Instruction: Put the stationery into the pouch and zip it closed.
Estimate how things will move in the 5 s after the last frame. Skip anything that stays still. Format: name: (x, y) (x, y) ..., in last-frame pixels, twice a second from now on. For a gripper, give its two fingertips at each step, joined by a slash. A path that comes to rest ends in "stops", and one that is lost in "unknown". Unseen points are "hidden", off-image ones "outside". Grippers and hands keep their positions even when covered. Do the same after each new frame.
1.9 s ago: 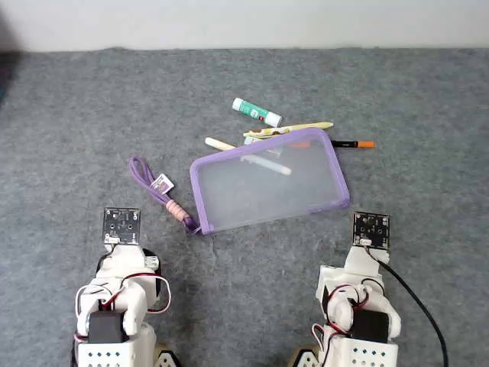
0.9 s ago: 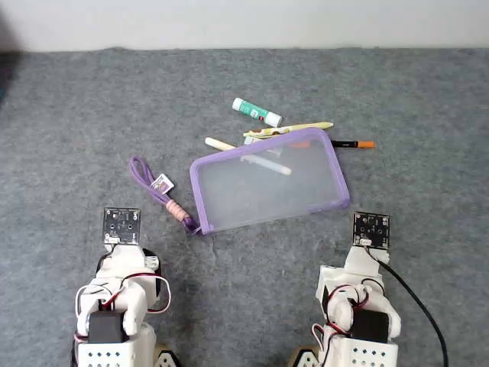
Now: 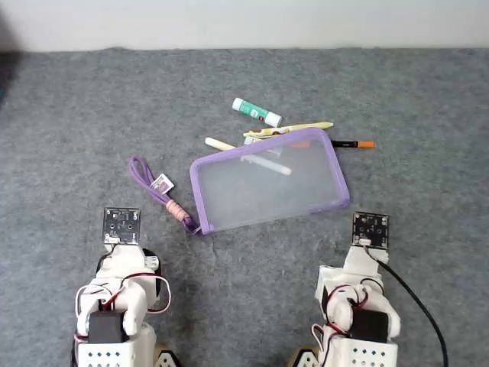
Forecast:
translucent purple zip pouch: (269, 181) (269, 181) (269, 181) (269, 181) (269, 181) (272, 178) (291, 166) (335, 159) stops
right gripper: (339, 280)/(347, 281) (327, 267)/(338, 268) (313, 234)/(334, 237) (272, 216)/(296, 215) (222, 219)/(247, 211) (207, 221)/(231, 211) (241, 224)/(263, 216) (319, 225)/(342, 222) (318, 230)/(343, 227) (304, 215)/(329, 213) (294, 222)/(318, 224)

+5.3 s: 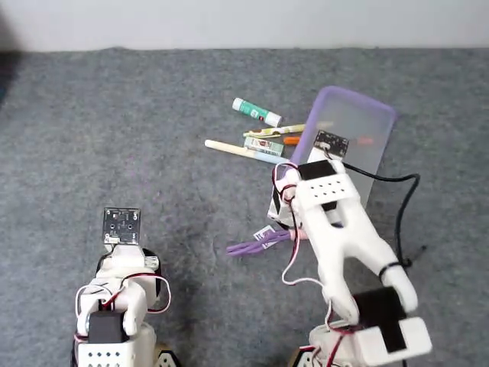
translucent purple zip pouch: (337, 159) (338, 159) (339, 159) (339, 159) (339, 160) (338, 149) (339, 138) (339, 127) (329, 153) (332, 192) (334, 201)
yellow patterned pen: (289, 129) (289, 129) (289, 129) (289, 129) (289, 129) (289, 129) (289, 134) (289, 139) stops
orange and black marker: (329, 141) (329, 141) (329, 141) (329, 141) (329, 141) hidden hidden (330, 162) stops
right gripper: (288, 226)/(313, 230) (294, 226)/(314, 234) (301, 227)/(316, 237) (313, 237)/(321, 242) (319, 239)/(326, 243) (335, 183)/(344, 185) (331, 149)/(346, 149) (327, 115)/(348, 114) (322, 133)/(342, 131) (319, 177)/(337, 176) (314, 187)/(332, 186)

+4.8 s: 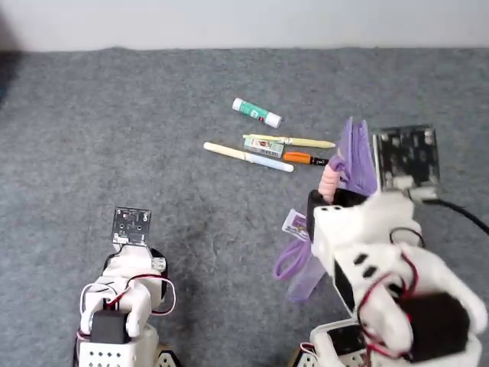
translucent purple zip pouch: (336, 208) (329, 191) (305, 180) (266, 180) (250, 201) (248, 195) (250, 174) (228, 181) (213, 197) (205, 183) (214, 153)
cream and light blue pen: (248, 157) (248, 157) (248, 157) (248, 157) (248, 157) (248, 156) (250, 146) stops
eraser in pale green sleeve: (264, 146) (264, 146) (264, 146) hidden hidden (264, 146) (266, 138) (267, 136) (267, 136) (267, 136) hidden
left gripper: (130, 260)/(147, 261) (128, 254)/(145, 255) (121, 227)/(140, 226) (123, 205)/(158, 206) (123, 202)/(161, 202) (111, 203)/(156, 201) (111, 204)/(159, 202) (130, 206)/(175, 207) (165, 195)/(201, 202) (212, 188)/(239, 204) (226, 170)/(252, 184)
right gripper: (316, 192)/(334, 191) (311, 173)/(328, 171) (294, 137)/(311, 132) (248, 146)/(264, 140) (225, 190)/(240, 182) (241, 230)/(254, 221) (253, 202)/(265, 193) (236, 168)/(249, 156) (227, 161)/(240, 149) (231, 166)/(245, 154) (244, 149)/(258, 140)

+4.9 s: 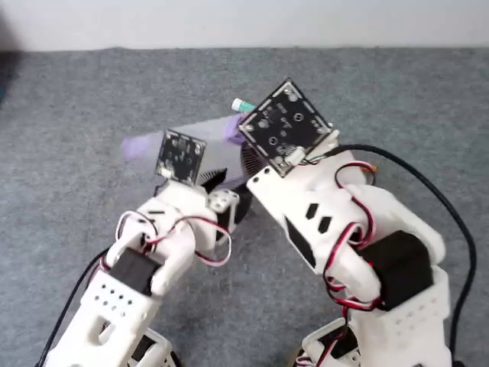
translucent purple zip pouch: (208, 151) (239, 164) (238, 168) (226, 172) (225, 172) (225, 167) (228, 164) (242, 167) (255, 166) (245, 163) (224, 171)
cream and light blue pen: (250, 143) (250, 143) (250, 143) (250, 143) (250, 143) (250, 143) (250, 143) (250, 143) (251, 140) (253, 135) (253, 134)
eraser in pale green sleeve: hidden hidden hidden (267, 136) (267, 136) (267, 136) (267, 136) (267, 136) (267, 133) (269, 128) (270, 126)
left gripper: (227, 169)/(253, 183) (225, 174)/(248, 188) (176, 198)/(206, 204) (154, 165)/(196, 171) (176, 172)/(219, 182) (176, 169)/(217, 180) (182, 168)/(219, 181) (191, 174)/(223, 189) (189, 181)/(215, 196) (181, 190)/(200, 202) (171, 211)/(187, 219)
right gripper: (245, 143)/(260, 134) (238, 174)/(251, 164) (235, 186)/(250, 177) (218, 201)/(232, 192) (219, 200)/(234, 191) (219, 198)/(233, 189) (220, 200)/(235, 191) (222, 212)/(235, 202) (220, 227)/(234, 215) (221, 227)/(239, 211) (221, 216)/(245, 195)

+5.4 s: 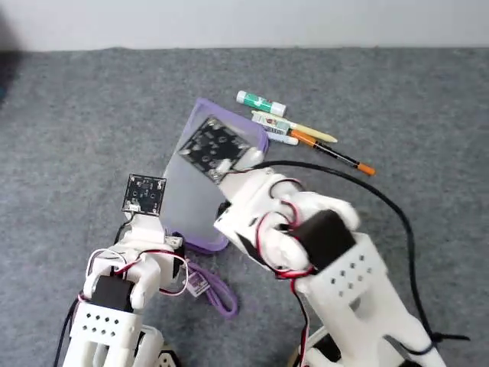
translucent purple zip pouch: (206, 177) (206, 177) (206, 177) (206, 177) (207, 176) (207, 175) (207, 174) (213, 177) (218, 177) (222, 179) (224, 177)
left gripper: (162, 229)/(176, 232) (116, 228)/(134, 225) (72, 237)/(92, 230) (56, 245)/(77, 236) (55, 245)/(76, 236) (55, 245)/(76, 236) (55, 245)/(76, 236) (86, 239)/(115, 234) (121, 227)/(154, 227) (131, 216)/(168, 216) (126, 216)/(166, 219)
right gripper: (222, 206)/(250, 181) (227, 219)/(253, 195) (204, 239)/(223, 217) (174, 257)/(189, 236) (169, 261)/(179, 245) (171, 258)/(178, 248) (172, 259)/(178, 249) (181, 249)/(187, 240) (189, 234)/(196, 226) (190, 231)/(197, 222) (198, 224)/(205, 216)

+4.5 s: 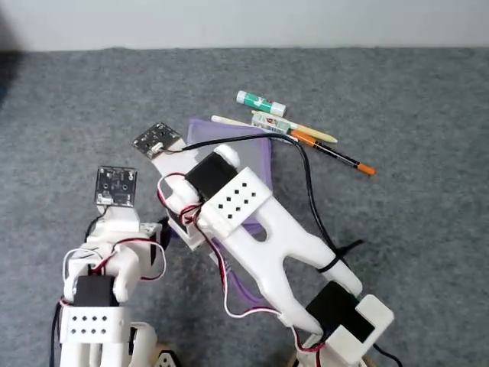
translucent purple zip pouch: (222, 179) (224, 177) (224, 173) (223, 172) (219, 168) (218, 163) (222, 169) (222, 172) (218, 171) (213, 169) (205, 177)
cream and light blue pen: (254, 130) (254, 129) (256, 128) (256, 127) (257, 126) (257, 126) (258, 124) stops
left gripper: (131, 216)/(168, 216) (126, 216)/(166, 219) (139, 216)/(177, 220) (140, 213)/(177, 216) (139, 203)/(174, 206) (145, 195)/(173, 200) (149, 200)/(170, 205) (158, 206)/(168, 209) (158, 202)/(165, 204) (156, 196)/(162, 198) (147, 200)/(154, 201)
right gripper: (190, 231)/(197, 222) (198, 224)/(205, 216) (198, 224)/(205, 216) (198, 222)/(206, 214) (199, 221)/(206, 213) (196, 224)/(203, 216) (192, 227)/(200, 219) (191, 228)/(199, 220) (214, 215)/(221, 206) (242, 198)/(249, 189) (264, 193)/(271, 184)

